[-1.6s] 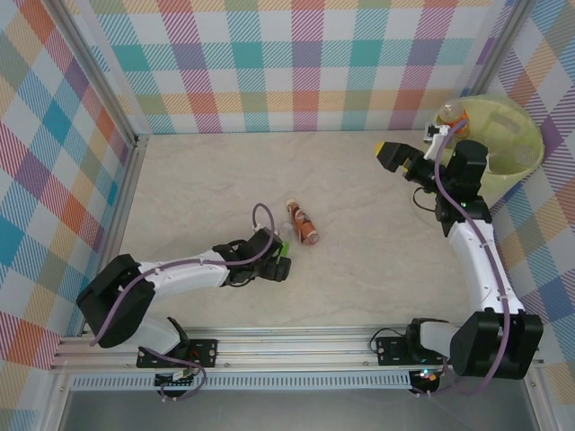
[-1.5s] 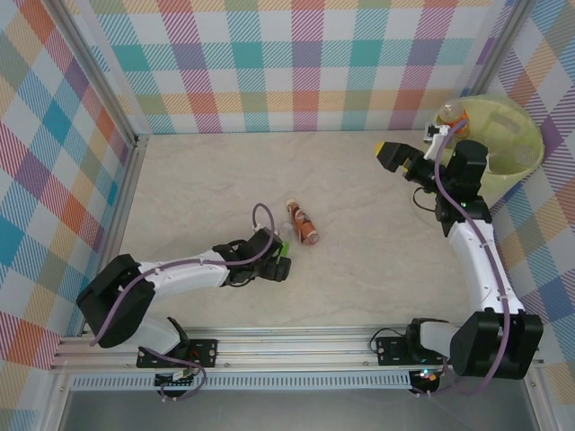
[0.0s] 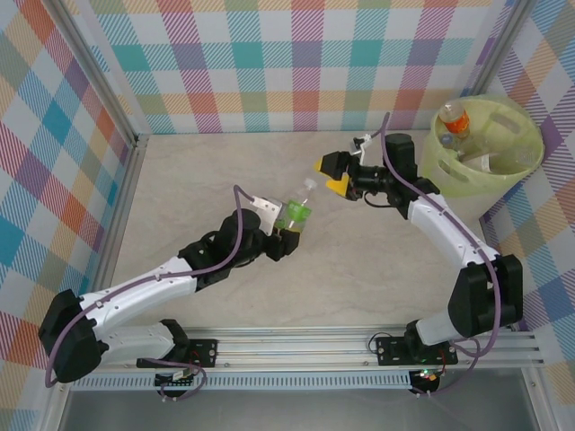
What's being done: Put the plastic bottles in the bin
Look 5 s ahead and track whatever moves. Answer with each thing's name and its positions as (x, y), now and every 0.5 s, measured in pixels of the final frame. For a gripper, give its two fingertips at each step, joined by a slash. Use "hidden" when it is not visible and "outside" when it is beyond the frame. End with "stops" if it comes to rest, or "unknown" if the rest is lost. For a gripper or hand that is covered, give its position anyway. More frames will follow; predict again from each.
clear bottle with green label: (297, 209) (336, 184) (375, 159) (407, 141) (438, 135) (469, 128) (491, 124) hidden hidden hidden hidden
white bin with green liner: (480, 157) (478, 158) (476, 159) (475, 160) (474, 160) (473, 160) (471, 160) (466, 158) (462, 157) stops
robot's left gripper: (283, 224)/(298, 232) (295, 216)/(309, 224) (292, 207)/(318, 223) (264, 203)/(294, 213) (250, 213)/(279, 216) (247, 215)/(278, 217) (249, 213)/(280, 216) (247, 208)/(277, 210) (247, 211)/(277, 212) (246, 217)/(276, 211) (265, 233)/(294, 225)
robot's right gripper: (316, 167)/(327, 183) (300, 185)/(311, 195) (306, 184)/(315, 189) (427, 117)/(441, 125) (513, 111)/(525, 126) (523, 112)/(530, 129) (513, 105)/(521, 122) (496, 106)/(515, 133) (482, 137)/(513, 159) (441, 134)/(472, 141) (375, 166)/(397, 162)

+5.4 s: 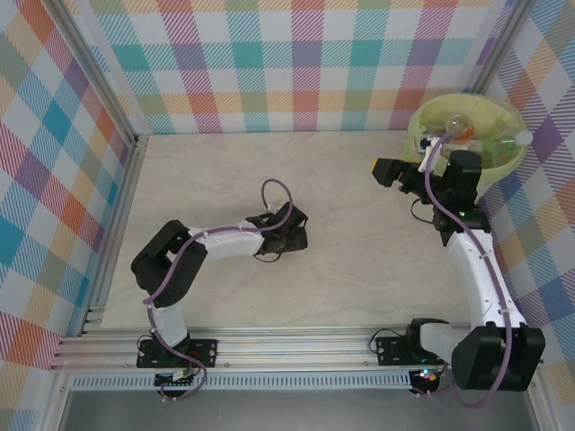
brown coffee bottle: hidden (306, 213) (326, 200) (329, 202) (331, 202) (341, 197) (415, 139) (450, 125) (444, 134) (447, 140) hidden
robot's left gripper: (278, 242)/(300, 240) (295, 233)/(309, 236) (315, 219)/(327, 227) (320, 218)/(331, 227) (322, 217)/(332, 226) (315, 211)/(336, 225) (279, 209)/(306, 218) (251, 209)/(280, 211) (243, 214)/(272, 214) (244, 215)/(273, 215) (237, 216)/(267, 214)
robot's right gripper: (373, 161)/(395, 163) (369, 162)/(388, 171) (345, 169)/(360, 179) (336, 169)/(345, 175) (337, 172)/(342, 175) (346, 166)/(352, 168) (430, 109)/(444, 111) (486, 86)/(498, 93) (471, 111)/(481, 118) (454, 128)/(479, 141) (427, 114)/(461, 123)

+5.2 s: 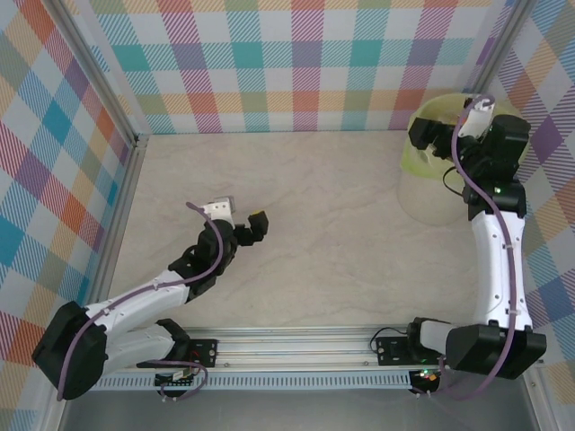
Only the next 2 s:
robot's left gripper: (228, 214)/(259, 211) (163, 216)/(196, 201) (150, 243)/(181, 229) (175, 216)/(205, 210) (176, 219)/(206, 213)
robot's right gripper: (417, 120)/(450, 124) (366, 185)/(389, 173) (367, 218)/(394, 215) (368, 214)/(396, 210) (376, 204)/(405, 202)

